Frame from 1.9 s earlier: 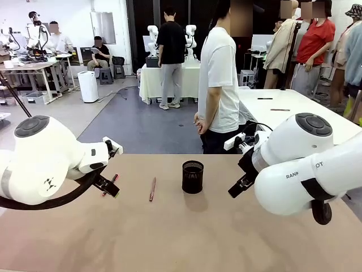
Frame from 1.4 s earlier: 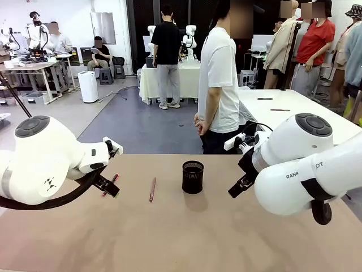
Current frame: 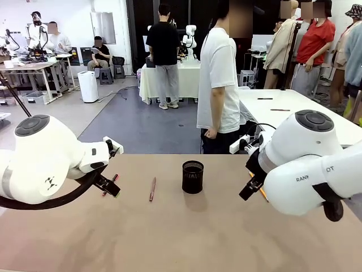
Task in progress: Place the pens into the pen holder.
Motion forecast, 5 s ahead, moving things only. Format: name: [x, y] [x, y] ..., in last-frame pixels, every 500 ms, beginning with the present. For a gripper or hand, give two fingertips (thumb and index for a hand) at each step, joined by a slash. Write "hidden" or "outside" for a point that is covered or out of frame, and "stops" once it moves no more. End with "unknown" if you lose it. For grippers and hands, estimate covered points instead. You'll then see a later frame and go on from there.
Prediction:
hand on the left: [206, 134]/[210, 138] [207, 136]/[212, 139] [206, 136]/[211, 139] [206, 136]/[210, 139] [206, 137]/[210, 140] [209, 139]/[213, 142] [220, 141]/[220, 144] [232, 141]/[228, 143] [233, 141]/[229, 143] stops
robot's left gripper: [121, 195]/[104, 184] [121, 192]/[105, 183] [125, 193]/[108, 183] [125, 193]/[108, 183] [122, 186]/[107, 178] [101, 160]/[91, 154] [79, 133]/[67, 127] [61, 119]/[50, 115] [60, 107]/[51, 101] stops
robot's right gripper: [266, 181]/[249, 196] [268, 184]/[250, 200] [271, 183]/[252, 199] [270, 183]/[252, 199] [266, 176]/[246, 188] [281, 140]/[262, 147] [302, 118]/[289, 122] [319, 98]/[309, 103] [325, 96]/[315, 100] stops

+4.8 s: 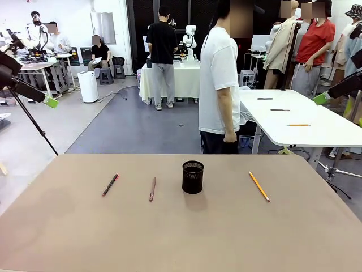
black pen with red cap: [265, 99] [265, 99] [265, 99] [265, 99] [262, 97] [256, 95] [250, 93] [247, 94] [249, 100] stops
hand on the left: [235, 140]/[231, 142] [236, 140]/[231, 142] [236, 140]/[231, 142] [233, 141]/[228, 143] [233, 136]/[228, 139] [241, 124]/[238, 127] [248, 111]/[246, 115] [247, 96]/[247, 100] [255, 99]/[251, 102] [249, 100]/[249, 104] [250, 99]/[251, 103]
hand on the right: outside outside outside [249, 96]/[252, 98] [260, 96]/[264, 97] [255, 93]/[258, 94] [251, 90]/[253, 93] [246, 91]/[248, 94] [262, 95]/[266, 98] [277, 109]/[281, 110] [275, 105]/[279, 107]
robot's left gripper: [61, 107]/[51, 101] [61, 107]/[51, 101] [63, 111]/[53, 104] [88, 131]/[70, 126] [113, 157]/[91, 149] [113, 156]/[92, 148] [113, 163]/[93, 153] [120, 170]/[103, 161] [122, 178]/[105, 173] [124, 184]/[107, 178] [126, 185]/[109, 179]

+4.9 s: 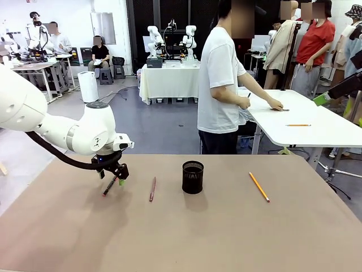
black pen with red cap: [110, 185] [111, 185] [110, 185] [109, 184] [122, 165] [146, 135] [143, 115] [140, 115] [141, 106] [158, 101] [176, 108]
black pen with red cap: [247, 100] [249, 99] [248, 91] [248, 90] hidden hidden [247, 87] [247, 88] [248, 89] [251, 88] [243, 91]
pinkish brown pen: [279, 109] [266, 93] [249, 92] [248, 91] hidden hidden [247, 88] [247, 89] [248, 89] [250, 89] [242, 93]
orange pencil: [299, 125] [299, 125] [299, 125] [299, 125] [299, 125] [294, 125] [261, 97] [247, 93] [247, 94] [249, 93] [243, 95]
hand on the left: [249, 100]/[249, 104] [254, 95]/[256, 99] [251, 90]/[253, 94] [260, 92]/[261, 96] [295, 124]/[299, 123] [292, 125]/[295, 124] [262, 95]/[262, 99] [248, 91]/[248, 95] [248, 92]/[248, 96] [251, 92]/[252, 95] [245, 93]/[246, 97]
hand on the right: [278, 109]/[282, 110] [264, 91]/[268, 94] [248, 88]/[251, 91] [247, 88]/[249, 91] [240, 92]/[242, 96] [240, 92]/[242, 96] [246, 86]/[249, 88] [246, 87]/[248, 89] [247, 88]/[250, 90] [249, 88]/[253, 91] [243, 89]/[246, 92]
robot's left gripper: [125, 185]/[108, 179] [126, 184]/[111, 180] [121, 184]/[115, 182] [118, 183]/[115, 183] [130, 166]/[127, 166] [154, 131]/[153, 131] [149, 109]/[149, 109] [145, 109]/[146, 109] [146, 102]/[147, 102] [158, 92]/[158, 91] [183, 100]/[182, 98]

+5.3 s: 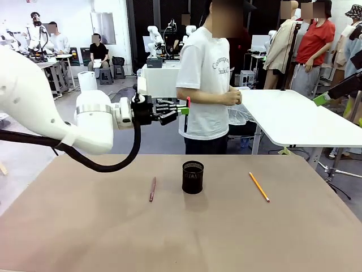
black pen with red cap: [187, 114] [173, 113] [159, 112] [145, 111] [140, 109] [136, 107] [131, 105] stops
black pen with red cap: [238, 94] [235, 100] [232, 107] [230, 113] [223, 112] [217, 110] [211, 108] [199, 111] [190, 151] [189, 170] [192, 173]
pinkish brown pen: [236, 96] [224, 102] [212, 108] [200, 113] [197, 133] [195, 153] [193, 172] stops
orange pencil: [238, 97] [236, 102] [234, 107] [232, 111] [227, 111] [222, 111] [218, 112] [218, 111] [222, 110] [221, 116] [211, 122]
hand on the left: [239, 94]/[240, 98] [225, 97]/[226, 101] [211, 100]/[211, 105] [196, 104]/[196, 108] [199, 106]/[199, 110] [202, 108]/[203, 112] [205, 110]/[206, 114] [199, 110]/[201, 115] [189, 144]/[189, 150] [188, 153]/[181, 159] [201, 119]/[198, 124]
hand on the right: [237, 90]/[240, 94] [234, 96]/[235, 100] [231, 103]/[230, 107] [228, 109]/[225, 114] [221, 107]/[219, 113] [215, 106]/[214, 111] [208, 104]/[209, 110] [214, 102]/[214, 109] [220, 104]/[218, 110] [221, 107]/[218, 113] [209, 111]/[206, 116]
robot's left gripper: [190, 110]/[189, 108] [190, 116]/[190, 114] [179, 113]/[178, 111] [150, 108]/[149, 106] [136, 102]/[136, 101] stops

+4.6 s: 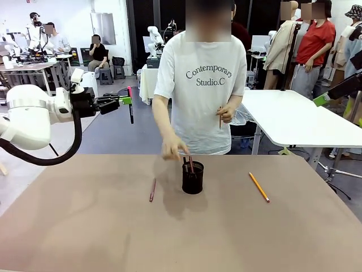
black pen with red cap: [131, 105] [131, 105] [131, 105] [131, 105] [131, 105] [131, 105] [131, 105] [153, 123] [176, 142] [193, 157] [193, 156]
orange pencil: [220, 118] [208, 124] [184, 121] [185, 155] [190, 169] stops
hand on the left: [188, 153]/[179, 160] [204, 111]/[203, 115] [180, 107]/[177, 112] [184, 144]/[182, 148] [184, 134]/[174, 140] [182, 140]/[173, 145] [180, 153]/[175, 156] outside outside outside outside
hand on the right: [221, 108]/[217, 113] [206, 112]/[204, 117] [212, 116]/[215, 122] [214, 120]/[217, 128] [234, 132]/[236, 140] [242, 141]/[244, 148] [245, 150]/[248, 154] outside outside outside outside
robot's left gripper: [134, 102]/[134, 101] [134, 102]/[134, 101] [134, 102]/[134, 101] [134, 102]/[134, 101] [134, 102]/[134, 101] [134, 102]/[134, 101] [135, 103]/[135, 101] [171, 120]/[171, 119] [189, 140]/[189, 139] [197, 153]/[197, 151] [196, 150]/[196, 148]

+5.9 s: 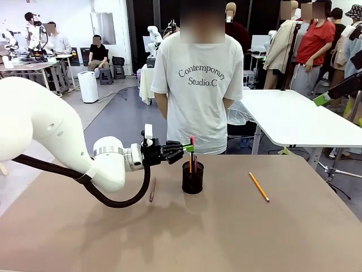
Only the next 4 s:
black pen with red cap: [192, 154] [194, 167] [196, 175] stops
robot's left gripper: [196, 148]/[195, 146] [195, 156]/[194, 151] [192, 155]/[190, 144] [191, 155]/[189, 143] [191, 155]/[189, 143] [172, 142]/[172, 129] [149, 128]/[150, 117] [125, 112]/[124, 102] [112, 107]/[111, 99]

